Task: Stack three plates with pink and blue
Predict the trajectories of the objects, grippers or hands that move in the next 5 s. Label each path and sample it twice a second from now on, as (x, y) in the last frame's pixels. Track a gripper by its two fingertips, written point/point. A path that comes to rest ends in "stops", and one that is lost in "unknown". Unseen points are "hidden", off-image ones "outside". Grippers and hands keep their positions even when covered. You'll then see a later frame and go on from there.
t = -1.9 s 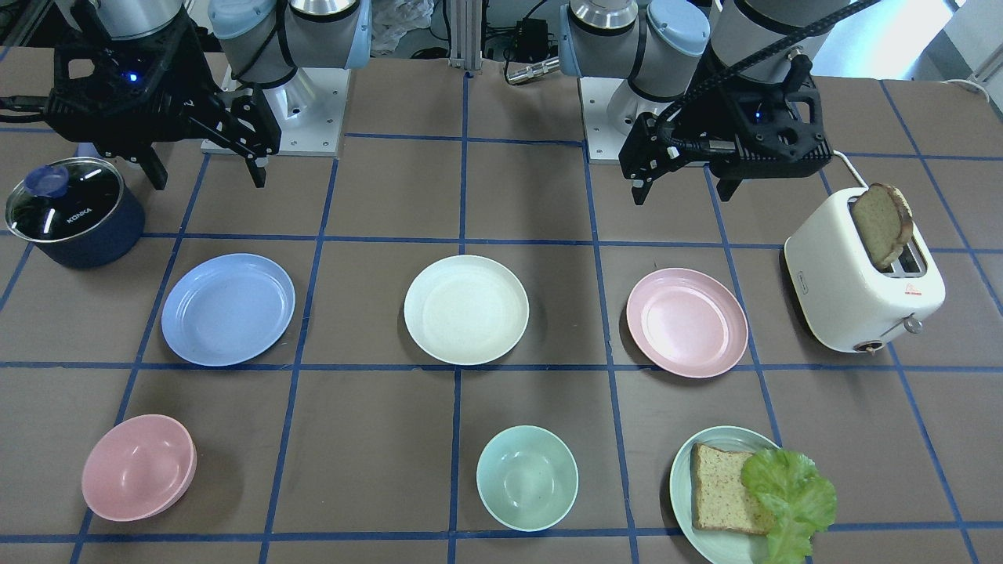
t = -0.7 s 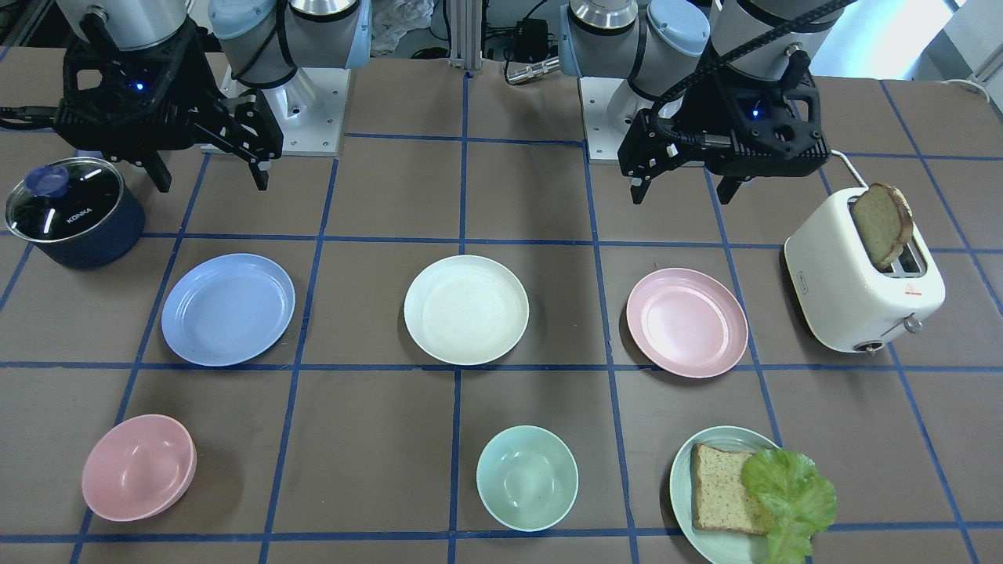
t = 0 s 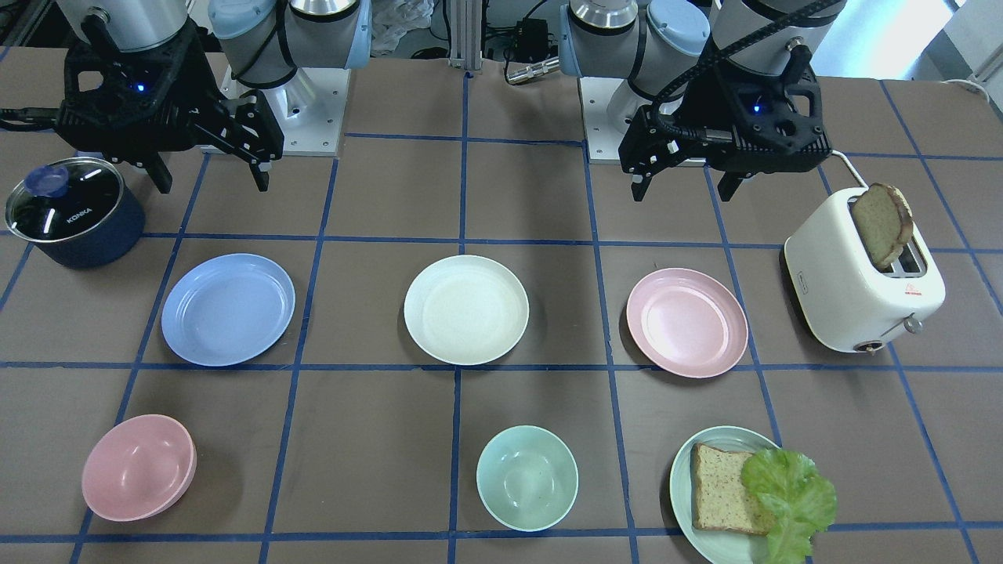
robot's left gripper: (719, 195)/(640, 196) (719, 195)/(639, 196) (719, 194)/(640, 195) (719, 194)/(641, 195) (719, 193)/(640, 194) (722, 195)/(643, 195) (722, 195)/(643, 196) (722, 195)/(642, 195) (716, 200)/(639, 200) (688, 263)/(620, 259) (694, 301)/(635, 297)
robot's right gripper: (263, 188)/(175, 190) (261, 196)/(173, 199) (204, 212)/(116, 217) (171, 233)/(86, 240) (170, 275)/(93, 281) (170, 294)/(98, 301) (163, 308)/(92, 316) (161, 316)/(90, 324) (158, 321)/(87, 328) (172, 316)/(106, 323) (178, 309)/(114, 318)

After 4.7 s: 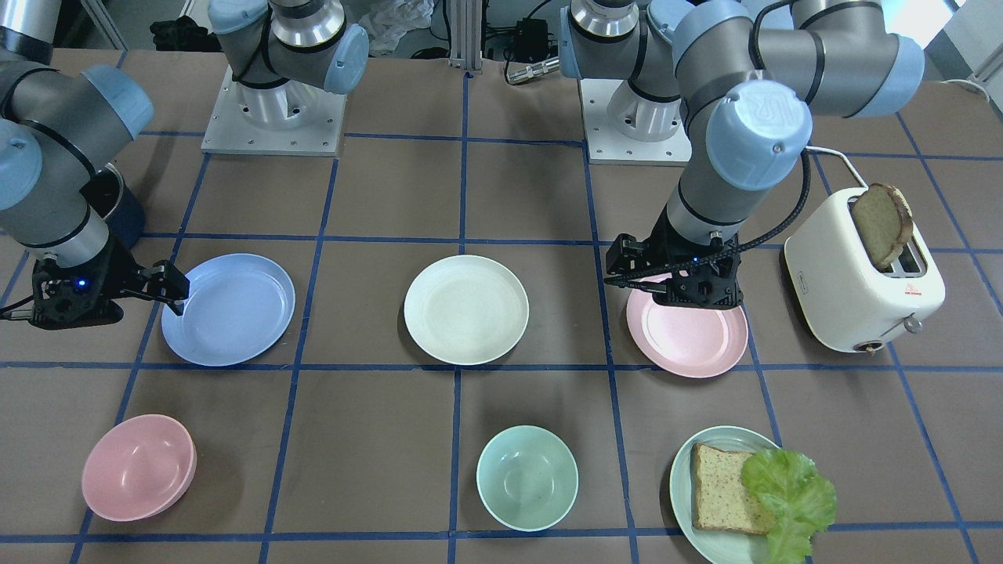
blue plate: (229, 309) (229, 309) (229, 309) (229, 309) (229, 309) (229, 309) (229, 309) (220, 312) (207, 317) (194, 322) (187, 314)
pink plate: (686, 321) (686, 321) (686, 321) (686, 327) (686, 334) (655, 333) (602, 329) (557, 320) (514, 309) (472, 299) (468, 301)
robot's left gripper: (688, 283)/(624, 280) (689, 309)/(632, 305) (672, 321)/(619, 317) (661, 326)/(618, 323) (631, 328)/(628, 328) (602, 328)/(599, 328) (529, 318)/(527, 318) (451, 299)/(448, 299) (423, 288)/(420, 288) (417, 284)/(412, 284) (437, 287)/(392, 286)
robot's right gripper: (178, 314)/(113, 321) (177, 306)/(115, 317) (180, 307)/(119, 319) (183, 311)/(127, 322) (180, 313)/(137, 320) (175, 313)/(144, 317) (177, 311)/(151, 314) (172, 313)/(158, 314) (164, 316)/(162, 316) (132, 321)/(129, 321) (92, 314)/(89, 314)

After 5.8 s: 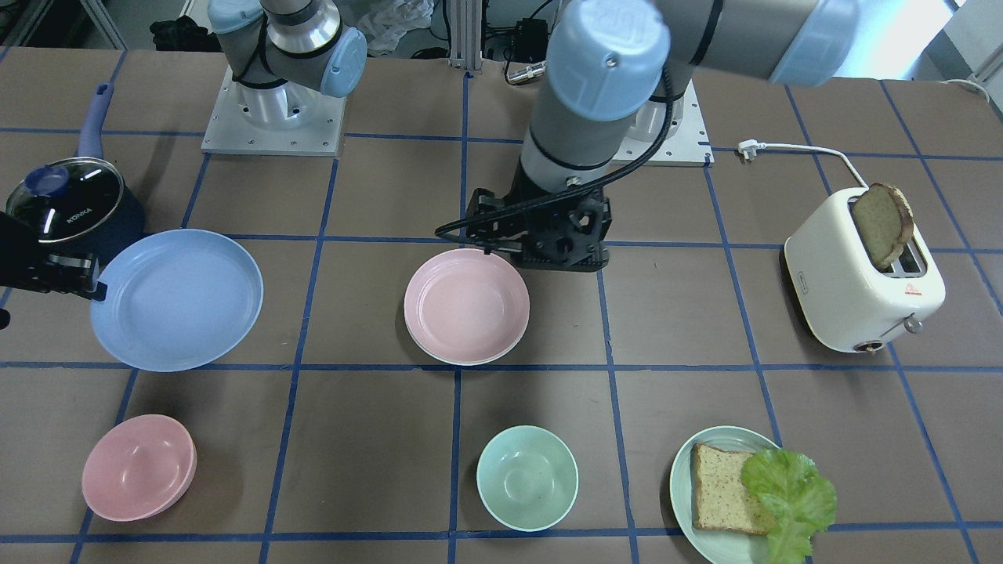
blue plate: (177, 299) (246, 295) (315, 290) (372, 289) (394, 298) (412, 296) (431, 295) (448, 295) (457, 300) (467, 305) (469, 307)
robot's left gripper: (559, 254)/(489, 250) (638, 190)/(563, 185) (680, 202)/(605, 195) (703, 208)/(627, 204) (709, 208)/(632, 206) (710, 210)/(632, 208) (717, 206)/(640, 205) stops
robot's right gripper: (102, 296)/(99, 296) (182, 299)/(180, 299) (244, 292)/(241, 292) (303, 279)/(301, 279) (331, 289)/(329, 289) (361, 286)/(358, 286) (375, 284)/(372, 284) (388, 282)/(386, 282) (401, 286)/(398, 286) (411, 293)/(409, 293) (410, 296)/(408, 296)

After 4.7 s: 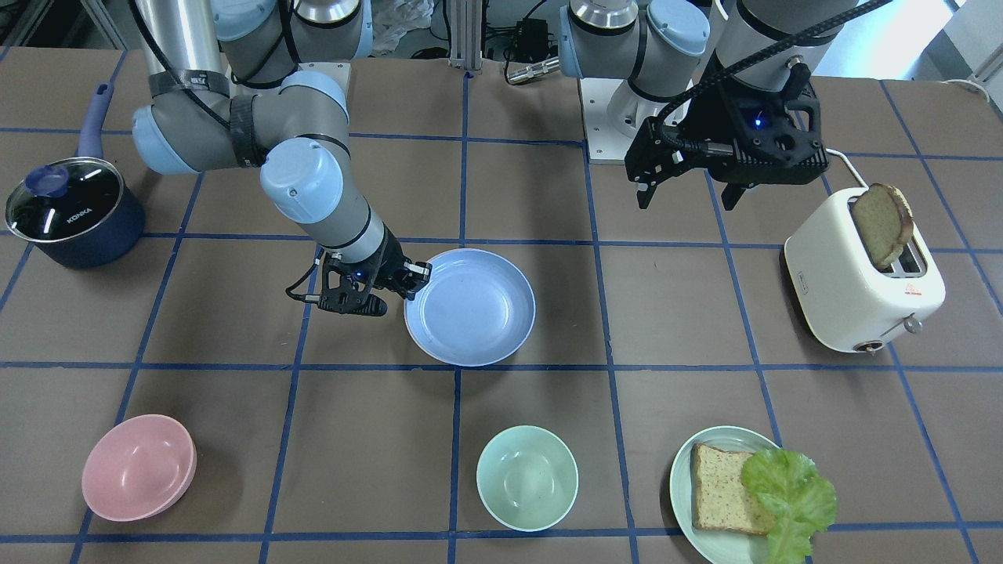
robot's right gripper: (411, 295)/(409, 295) (409, 296)/(407, 296) (408, 294)/(405, 293) (421, 303)/(383, 301) (396, 316)/(350, 317) (335, 295)/(282, 296) (256, 236)/(197, 236) (253, 204)/(173, 204) (255, 177)/(173, 178) (256, 170)/(174, 172) (263, 171)/(182, 173)

